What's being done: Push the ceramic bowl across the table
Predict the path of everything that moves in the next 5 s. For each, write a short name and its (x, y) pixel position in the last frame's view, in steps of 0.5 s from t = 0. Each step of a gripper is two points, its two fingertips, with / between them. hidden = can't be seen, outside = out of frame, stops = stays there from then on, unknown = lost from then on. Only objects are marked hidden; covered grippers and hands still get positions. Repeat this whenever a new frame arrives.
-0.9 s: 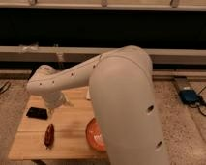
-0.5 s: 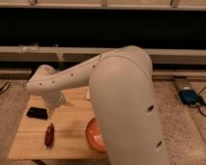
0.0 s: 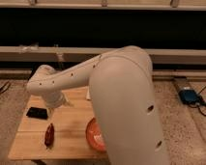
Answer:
robot's right gripper: (50, 117)/(72, 105) (50, 117)/(72, 105) (50, 117)/(72, 105) (50, 117)/(72, 105) (60, 119)/(81, 109) (68, 123)/(89, 115) (73, 129)/(95, 122) (75, 137)/(98, 131) (78, 139)/(100, 134) (84, 138)/(107, 134) (89, 136)/(111, 133)

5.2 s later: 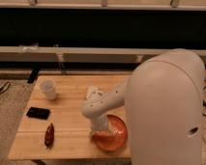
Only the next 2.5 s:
red-orange ceramic bowl: (109, 133) (114, 133) (118, 133) (122, 133) (126, 134) (128, 134)
robot's right gripper: (91, 135)/(113, 132) (95, 134)/(117, 131) (99, 132)/(121, 130) (104, 131)/(126, 130) (107, 131)/(129, 130) (110, 129)/(132, 129)

